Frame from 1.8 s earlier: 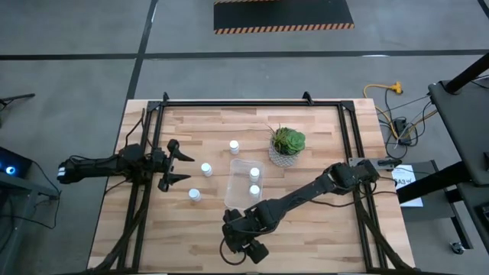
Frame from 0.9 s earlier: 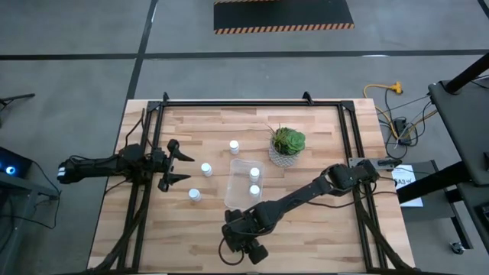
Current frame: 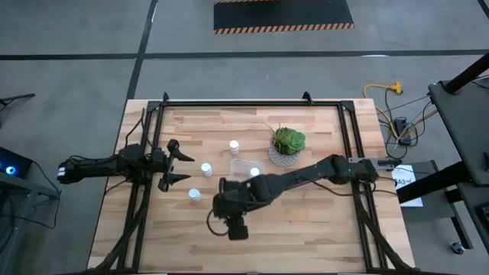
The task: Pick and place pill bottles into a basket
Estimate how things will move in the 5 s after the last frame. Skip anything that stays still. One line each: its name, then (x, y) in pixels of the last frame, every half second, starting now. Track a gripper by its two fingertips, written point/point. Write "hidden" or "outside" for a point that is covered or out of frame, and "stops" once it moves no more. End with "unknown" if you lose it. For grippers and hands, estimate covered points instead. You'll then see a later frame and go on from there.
white pill bottle: hidden hidden hidden (234, 191) (257, 179) (251, 192) hidden hidden hidden hidden hidden
robot's right gripper: (225, 222)/(224, 213) (224, 207)/(226, 198) (232, 201)/(233, 193) (228, 191)/(229, 183) (256, 179)/(258, 172) (249, 194)/(250, 186) (250, 199)/(251, 190) (251, 202)/(251, 194) stops

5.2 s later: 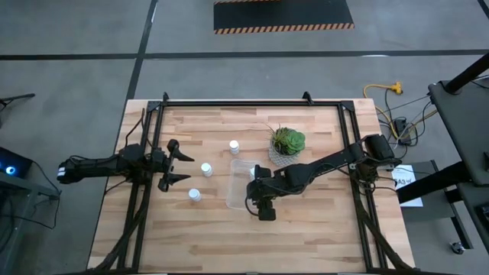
robot's right gripper: (253, 203)/(252, 195) (253, 204)/(252, 194) (248, 207)/(247, 196) (239, 206)/(238, 194) (237, 199)/(237, 187) (284, 175)/(280, 165) (329, 161)/(324, 150) (319, 171)/(314, 160) (319, 188)/(313, 178) (322, 183)/(317, 172) (312, 186)/(308, 176)

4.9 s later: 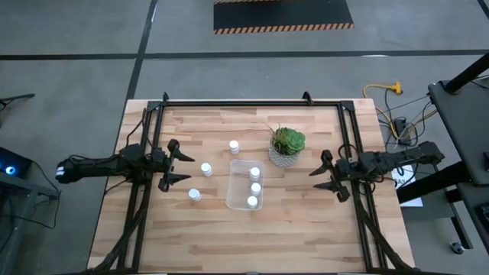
robot's left gripper: (195, 162)/(192, 176) (195, 162)/(192, 176) (195, 162)/(192, 176) (194, 155)/(192, 169) (186, 143)/(179, 151) (192, 140)/(184, 145) (207, 142)/(198, 146) (208, 152)/(191, 158) (204, 159)/(185, 169) (204, 158)/(194, 174) (201, 174)/(202, 189)

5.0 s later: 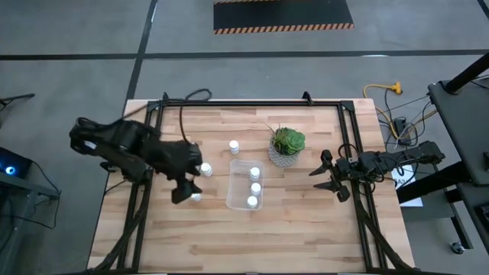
robot's left gripper: (201, 174)/(202, 189) (193, 173)/(204, 183) (178, 185)/(190, 193) (187, 193)/(199, 201) (187, 193)/(198, 201) (190, 188)/(200, 197) (189, 192)/(199, 200) (189, 190)/(199, 198) (190, 190)/(199, 198) (194, 192)/(199, 197) (201, 193)/(206, 197)

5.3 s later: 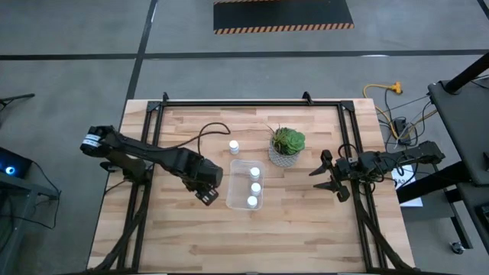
robot's left gripper: (201, 188)/(206, 193) (205, 182)/(210, 188) (223, 181)/(227, 188) (229, 168)/(232, 175) (235, 165)/(238, 171) (237, 167)/(239, 174) (238, 167)/(239, 173) (237, 166)/(240, 174) (239, 166)/(240, 174) stops

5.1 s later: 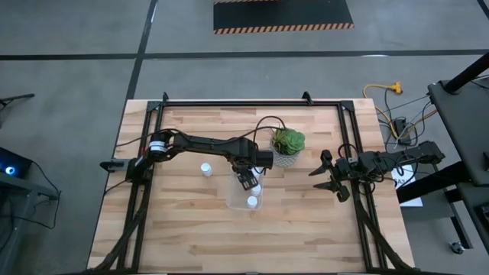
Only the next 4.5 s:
robot's left gripper: (240, 166)/(244, 174) (238, 168)/(243, 175) (238, 168)/(243, 175) (239, 168)/(244, 175) (238, 168)/(243, 175) (238, 168)/(243, 175) (238, 168)/(243, 176) (236, 166)/(244, 178) (231, 162)/(239, 174) (221, 161)/(228, 174)

